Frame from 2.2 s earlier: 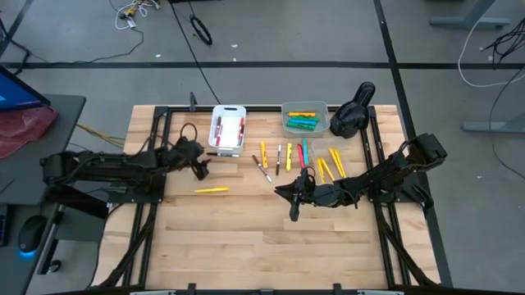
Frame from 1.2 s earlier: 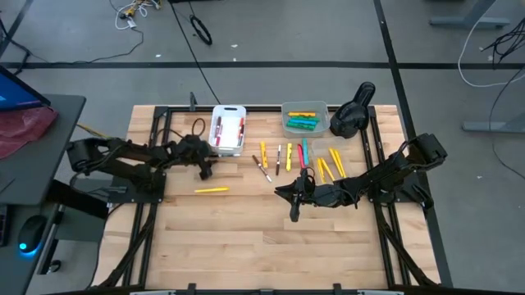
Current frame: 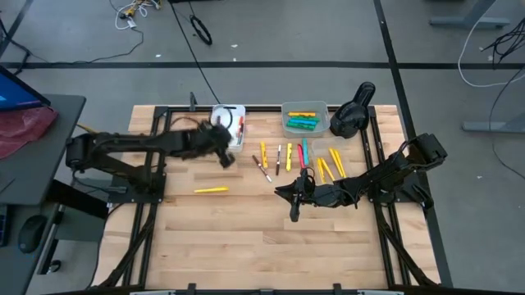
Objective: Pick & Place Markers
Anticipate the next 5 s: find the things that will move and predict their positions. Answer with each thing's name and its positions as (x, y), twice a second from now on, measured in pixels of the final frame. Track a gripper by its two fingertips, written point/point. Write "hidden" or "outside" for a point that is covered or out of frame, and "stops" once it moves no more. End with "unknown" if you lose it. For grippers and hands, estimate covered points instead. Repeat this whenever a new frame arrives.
black and white pen: (220, 145) (226, 140) (231, 135) (234, 134) stops
yellow highlighter: (289, 157) (289, 157) (289, 157) (289, 157) (289, 157) (289, 157) hidden (284, 158) (281, 160) stops
robot's left gripper: (229, 141)/(230, 142) (216, 131)/(218, 132) (221, 132)/(223, 134) (221, 125)/(226, 131) (243, 135)/(248, 144) (255, 160)/(257, 171) stops
robot's right gripper: (275, 192)/(276, 189) (275, 192)/(276, 189) (275, 192)/(276, 189) (274, 198)/(275, 195) (275, 192)/(277, 185) (289, 165)/(301, 157) (282, 158)/(292, 153) (283, 163)/(291, 159) (286, 165)/(293, 161) (310, 166)/(314, 164) (279, 162)/(283, 157)

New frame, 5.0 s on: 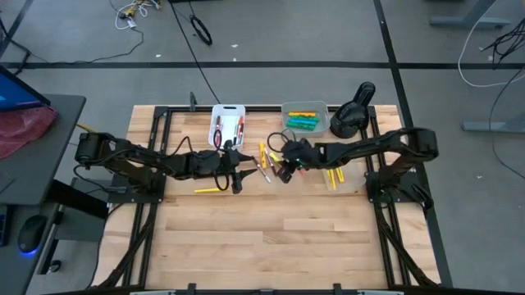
yellow highlighter: (280, 162) (281, 162) (283, 163) hidden hidden (299, 125) stops
brown and white pen: (262, 170) (262, 170) (255, 173) (247, 179) (242, 183) stops
dark brown and white pen: (271, 162) (271, 162) (264, 164) (265, 164) (271, 163) (277, 161) (284, 159) (288, 157) stops
robot's left gripper: (255, 159)/(257, 170) (255, 159)/(258, 170) (255, 159)/(258, 170) (255, 159)/(258, 170) (255, 159)/(258, 170) (255, 159)/(258, 170) (256, 164)/(258, 176) (249, 190)/(247, 201) (215, 192)/(214, 202) (211, 182)/(211, 193) (205, 181)/(207, 189)
robot's right gripper: (279, 162)/(283, 157) (282, 168)/(285, 162) (294, 159)/(296, 157) (307, 119)/(308, 117) (308, 123)/(309, 121) (303, 126)/(304, 119) (293, 141)/(294, 137) (282, 211)/(282, 209) stops

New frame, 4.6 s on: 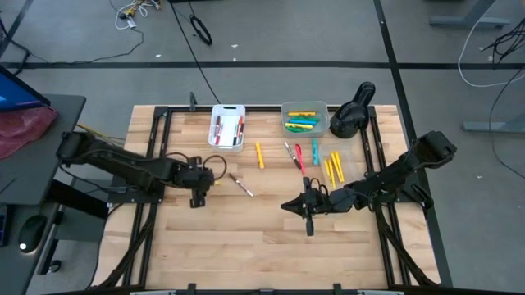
thin yellow marker: (204, 184) (204, 184) (213, 191) (235, 194) (251, 196) (256, 196) hidden hidden hidden (346, 158) (346, 158)
clear plastic container with yellow markers: (340, 166) (340, 166) (340, 166) (340, 166) (340, 166) (340, 166) (342, 163) (346, 158) stops
robot's left gripper: (208, 178)/(209, 189) (207, 183)/(208, 189) (217, 190)/(217, 192) (245, 196)/(245, 198) (259, 195)/(259, 198) (263, 196)/(262, 199) (264, 192)/(262, 201) stops
robot's right gripper: (281, 207)/(281, 206) (281, 207)/(281, 206) (281, 207)/(281, 206) (279, 200)/(279, 195) (267, 201)/(269, 185) (259, 201)/(260, 194) (273, 189)/(274, 186) (325, 161)/(327, 160) (321, 162)/(323, 161) (340, 142)/(342, 141) (339, 156)/(342, 154)

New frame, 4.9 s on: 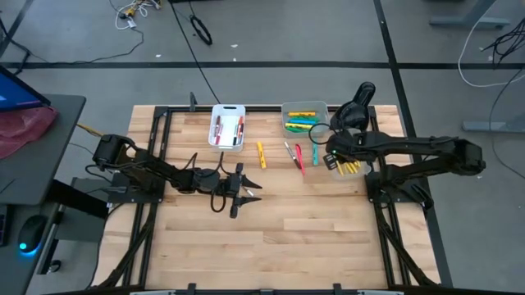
brown and white pen: (240, 184) (240, 184) (240, 184) (240, 184) (240, 184) hidden hidden hidden (224, 129) (227, 133) (230, 135)
robot's left gripper: (263, 188)/(262, 199) (263, 188)/(262, 199) (263, 186)/(262, 197) (258, 188)/(257, 198) (244, 182)/(242, 193) (243, 191)/(242, 195) (248, 189)/(247, 190) (240, 127)/(241, 129) (231, 121)/(233, 122) (230, 125)/(233, 128) (234, 121)/(240, 128)
robot's right gripper: (339, 154)/(341, 153) (336, 155)/(343, 150) (306, 156)/(310, 150) (283, 213)/(283, 205) (272, 205)/(273, 198) stops

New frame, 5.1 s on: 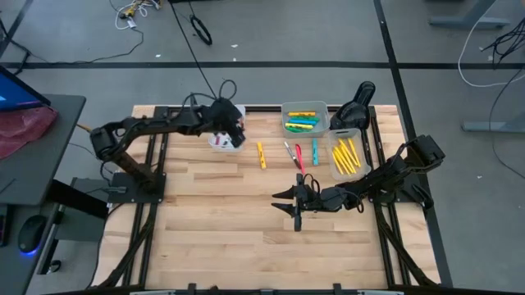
thin red marker: (300, 159) (300, 159) (300, 159) (300, 159) hidden (300, 159) (306, 160) (322, 160) (337, 160) (343, 161) (343, 161)
dark brown and white pen: (292, 156) (292, 156) (292, 156) (292, 156) (292, 156) (291, 156) (281, 157) (280, 157) stops
robot's left gripper: (239, 124)/(244, 131) (272, 169)/(272, 179) (286, 191)/(285, 201) (284, 193)/(284, 202) (279, 191)/(279, 201) (279, 194)/(279, 204) stops
robot's right gripper: (272, 204)/(272, 196) (279, 195)/(280, 187) (304, 181)/(307, 175) (299, 183)/(303, 179) (298, 162)/(303, 158) (295, 157)/(300, 155) (299, 159)/(300, 159) (311, 154)/(312, 153) (347, 159)/(348, 158) (341, 155)/(344, 154) (332, 152)/(339, 149)

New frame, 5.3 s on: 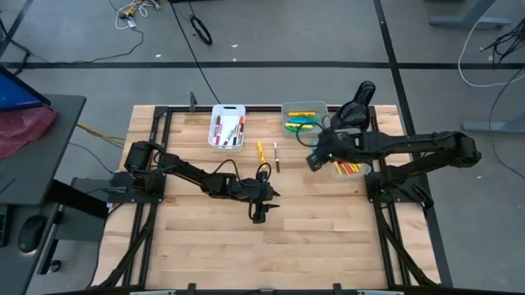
teal highlighter: (315, 152) (315, 152) (315, 152) (315, 152) hidden hidden hidden hidden hidden (302, 120) hidden
robot's right gripper: (315, 151)/(319, 148) (287, 150)/(290, 147) (294, 154)/(303, 146) (308, 155)/(317, 148) (308, 159)/(317, 152) (303, 168)/(310, 161) (304, 165)/(307, 163) (302, 162)/(303, 160) (308, 122)/(309, 120) (315, 116)/(315, 114) (312, 119)/(312, 111)

